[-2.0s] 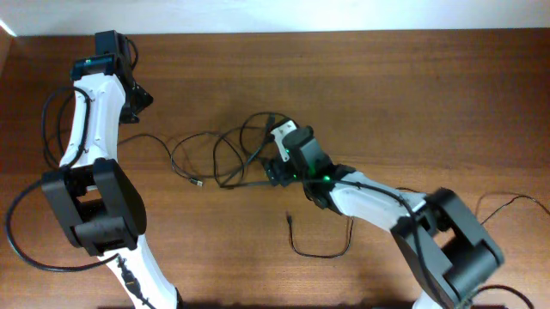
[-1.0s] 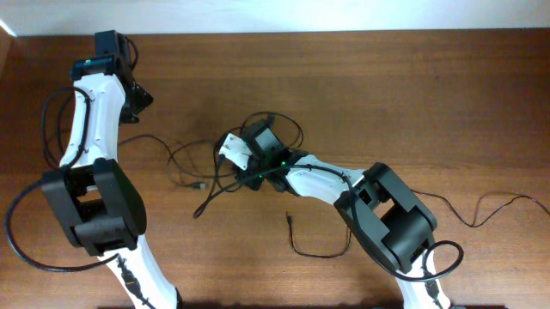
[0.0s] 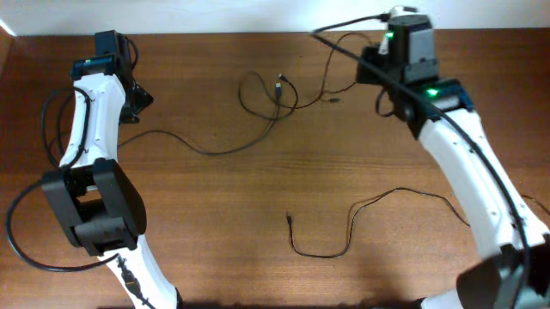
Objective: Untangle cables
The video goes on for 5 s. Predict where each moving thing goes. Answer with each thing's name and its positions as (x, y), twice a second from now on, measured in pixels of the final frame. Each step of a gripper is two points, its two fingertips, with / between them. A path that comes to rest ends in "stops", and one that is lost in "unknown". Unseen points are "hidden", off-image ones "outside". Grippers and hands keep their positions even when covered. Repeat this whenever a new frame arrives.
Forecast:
black cable with silver USB plug: (320, 93) (404, 100) (425, 122) (434, 130) (435, 129) (438, 135) (438, 136) (440, 137) (450, 144) (457, 146) (456, 147)
robot's right gripper: (373, 52)/(374, 52) (484, 38)/(484, 38) outside outside outside (534, 124)/outside (458, 137)/(491, 157) (458, 147)/(458, 147) (524, 138)/(524, 139) outside (532, 140)/outside

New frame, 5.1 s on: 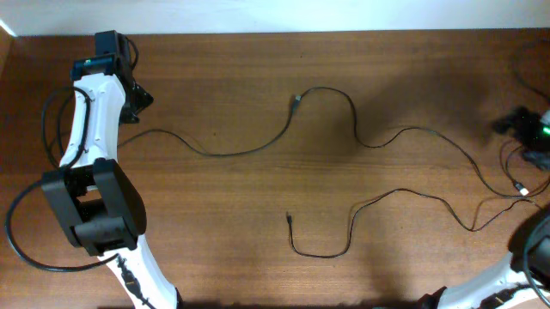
black cable with silver USB plug: (455, 147) (455, 147) (454, 153) (446, 159) (443, 163) (443, 163) (442, 163) (441, 163) (429, 169) (407, 178) (395, 179)
robot's right gripper: (491, 123)/(520, 148) (371, 98)/(408, 100) (367, 140)/(403, 144) (361, 177)/(398, 176) (353, 177)/(390, 176) (359, 118)/(395, 122) (348, 104)/(382, 108) (348, 100)/(382, 105) (326, 112)/(361, 112) (303, 157)/(337, 145) (302, 179)/(333, 163)

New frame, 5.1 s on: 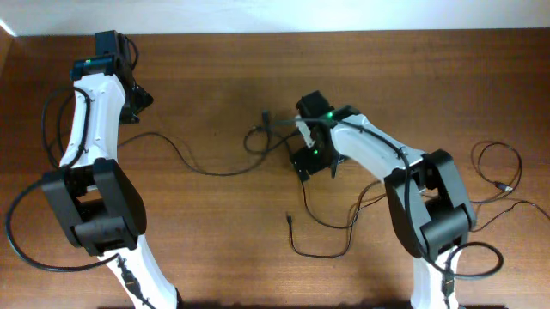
thick black cable: (169, 141) (169, 141) (169, 141) (169, 141) (169, 141) (175, 135) (266, 122) (421, 112) (434, 113) (439, 113) (441, 115)
black cable with silver USB plug: (394, 179) (394, 178) (394, 177) (394, 177) (394, 177) (394, 177) (400, 178) (421, 183) stops
robot's right gripper: (302, 174)/(333, 159) (258, 154)/(290, 143) (238, 142)/(273, 148) (247, 148)/(276, 155) (261, 153)/(261, 153) (260, 114)/(260, 114) (414, 63)/(414, 63) outside outside outside (406, 112)/(447, 121)

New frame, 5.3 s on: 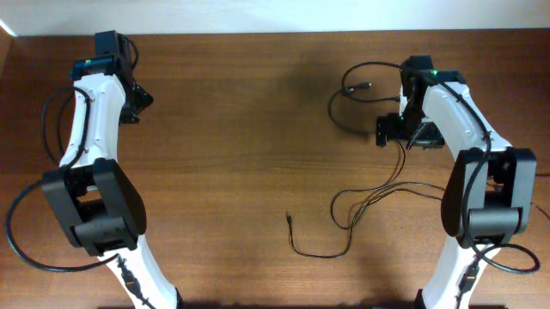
thick black cable: (442, 116) (441, 116) (438, 116) (438, 116) (438, 116) (438, 116) (438, 116) (439, 114) (440, 108) (442, 102) (444, 100)
black cable with silver USB plug: (423, 183) (421, 185) (410, 191) (400, 194) stops
robot's right gripper: (383, 144)/(422, 146) (396, 156)/(396, 156) (343, 164)/(343, 164) (303, 182)/(303, 182) (295, 169)/(328, 161) (386, 146)/(421, 161) (480, 137)/(512, 166) (530, 155)/outside (541, 174)/(541, 174) (542, 121)/(543, 124) (490, 113)/(518, 141)

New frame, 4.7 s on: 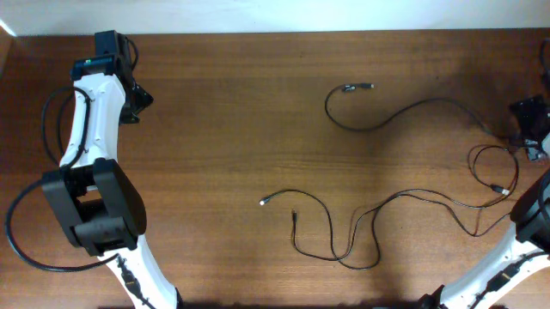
black cable with silver USB plug: (400, 193) (400, 193) (400, 193) (409, 189) (418, 185) stops
robot's right gripper: (519, 108)/(533, 142) (474, 121)/(506, 146) (464, 158)/(478, 167) (474, 138)/(474, 138) outside outside (438, 96)/(480, 107) (390, 99)/(431, 101) stops

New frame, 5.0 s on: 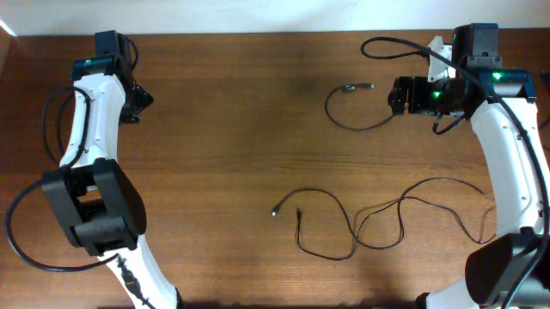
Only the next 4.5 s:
robot's left gripper: (103, 135)/(135, 109) (129, 61)/(166, 33) (132, 95)/(177, 75) (113, 187)/(151, 167) (122, 203)/(159, 182) (129, 198)/(171, 183) (136, 194)/(181, 185) stops
robot's right gripper: (390, 99)/(431, 101) (390, 99)/(431, 101) (390, 100)/(431, 101) (390, 100)/(431, 101) (390, 99)/(431, 101) (389, 99)/(431, 101) (390, 99)/(431, 101) (389, 99)/(431, 101) (397, 82)/(441, 83) (401, 135)/(446, 135)

